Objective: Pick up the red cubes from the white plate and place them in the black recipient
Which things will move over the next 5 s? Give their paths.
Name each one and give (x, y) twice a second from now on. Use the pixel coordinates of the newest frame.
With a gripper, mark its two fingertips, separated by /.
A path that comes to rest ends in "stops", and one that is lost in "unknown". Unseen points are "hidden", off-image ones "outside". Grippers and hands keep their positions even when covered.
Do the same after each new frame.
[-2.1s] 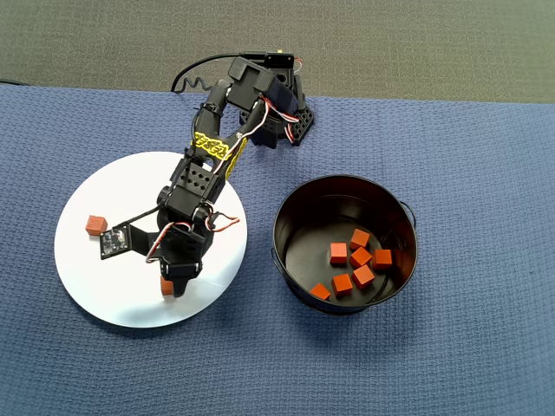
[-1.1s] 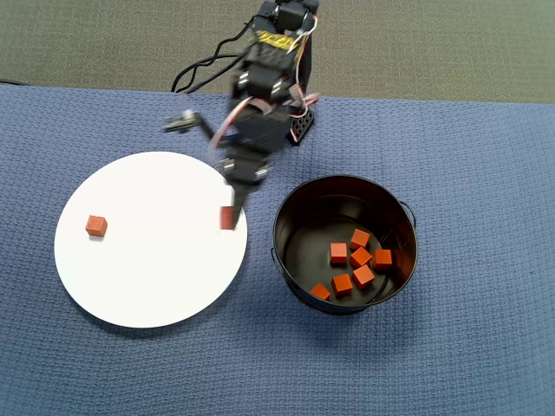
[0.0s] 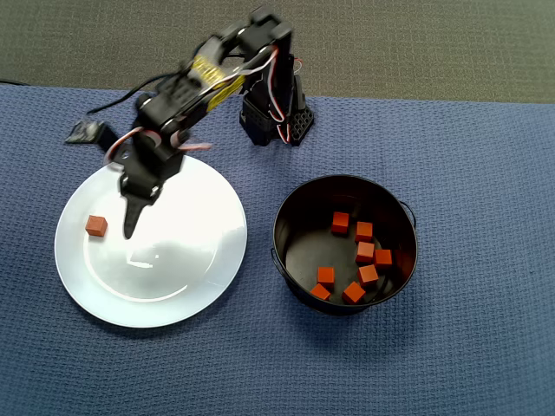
red cube: (96, 226) (96, 226) (96, 226) (96, 226) (96, 226) (96, 228) (94, 216) (196, 219) (226, 229) (42, 219) (26, 200)
gripper: (140, 212)/(133, 231) (122, 224)/(111, 246) (119, 217)/(107, 240) (111, 224)/(101, 245) (104, 224)/(99, 246) (99, 226)/(95, 243) (95, 216)/(94, 218) (200, 211)/(199, 214) (283, 202)/(298, 223) (237, 199)/(241, 219) (177, 222)/(170, 246)

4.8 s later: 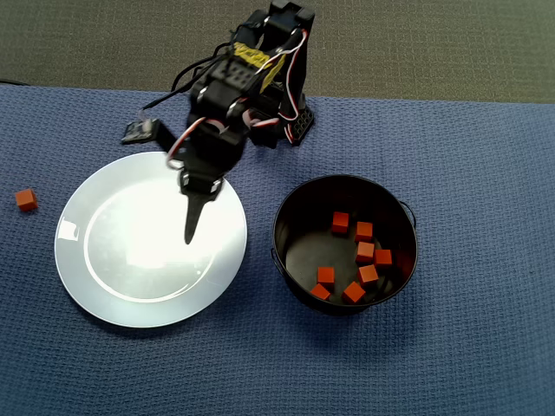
red cube: (26, 200) (26, 200) (26, 200) (24, 198) (22, 195) (19, 191) (66, 179) (199, 178) (291, 181) (324, 224) (334, 254)
gripper: (194, 215)/(190, 238) (130, 205)/(119, 226) (48, 170)/(41, 195) (23, 183)/(20, 207) (24, 189)/(24, 198) (24, 193)/(23, 196) (57, 173)/(56, 176) (221, 190)/(220, 192) (292, 176)/(292, 177) (335, 199)/(337, 202) (309, 187)/(315, 198)

